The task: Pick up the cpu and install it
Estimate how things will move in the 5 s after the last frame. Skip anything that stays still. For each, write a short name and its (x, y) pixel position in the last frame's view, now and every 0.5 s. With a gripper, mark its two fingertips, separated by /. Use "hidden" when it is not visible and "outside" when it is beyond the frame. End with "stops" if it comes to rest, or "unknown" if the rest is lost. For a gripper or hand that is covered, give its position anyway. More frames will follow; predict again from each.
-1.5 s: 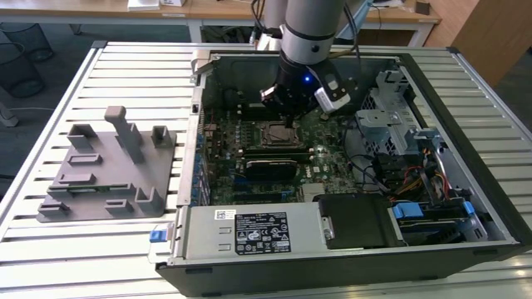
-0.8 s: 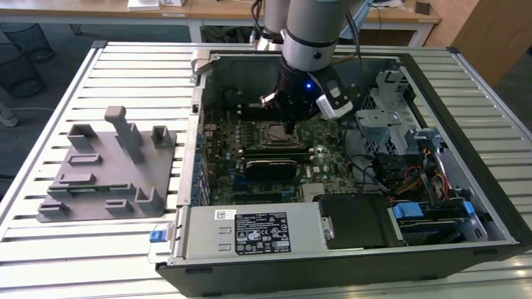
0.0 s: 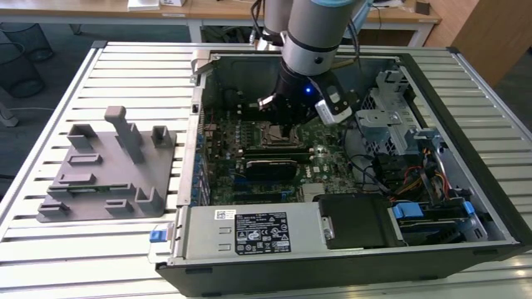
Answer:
metal CPU socket lever: (290, 138) (288, 139) (286, 140) (284, 141) (283, 142) (282, 143) stops
gripper: (283, 139)/(283, 139) (279, 141)/(279, 141) (273, 142)/(273, 142) (273, 144)/(273, 144) (271, 145)/(271, 145) (269, 147)/(269, 147) (269, 149)/(269, 149) (268, 149)/(268, 149) (264, 149)/(264, 149) stops

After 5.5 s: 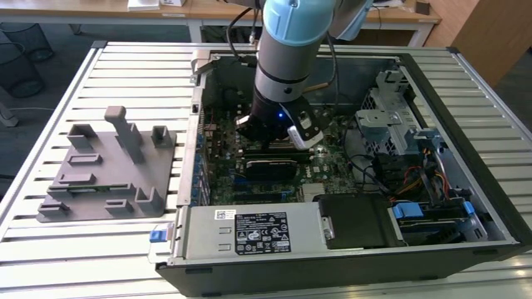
gripper: (264, 152)/(263, 152) (262, 152)/(262, 152) (262, 152)/(261, 152) (261, 150)/(260, 150) (260, 150)/(259, 151) (259, 150)/(259, 150) (259, 148)/(259, 148) (259, 146)/(259, 146) (260, 145)/(259, 145) (260, 142)/(260, 142) (260, 140)/(260, 140)

